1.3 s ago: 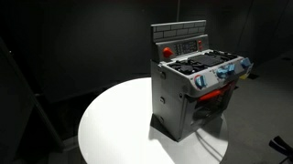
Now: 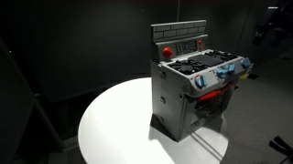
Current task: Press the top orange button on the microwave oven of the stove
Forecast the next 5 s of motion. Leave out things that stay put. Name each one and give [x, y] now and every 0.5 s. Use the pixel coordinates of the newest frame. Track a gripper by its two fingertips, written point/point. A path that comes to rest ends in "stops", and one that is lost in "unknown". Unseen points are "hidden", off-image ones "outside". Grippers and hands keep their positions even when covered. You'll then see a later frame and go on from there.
black robot gripper: [255, 43]/[273, 47] [232, 40]/[249, 43] [217, 41]/[234, 42] [211, 42]/[228, 42] [205, 42]/[222, 42] [201, 43]/[218, 43] [200, 43]/[217, 43] [203, 44]/[220, 44] [212, 45]/[230, 43] [230, 42]/[249, 39] [250, 43]/[267, 39]

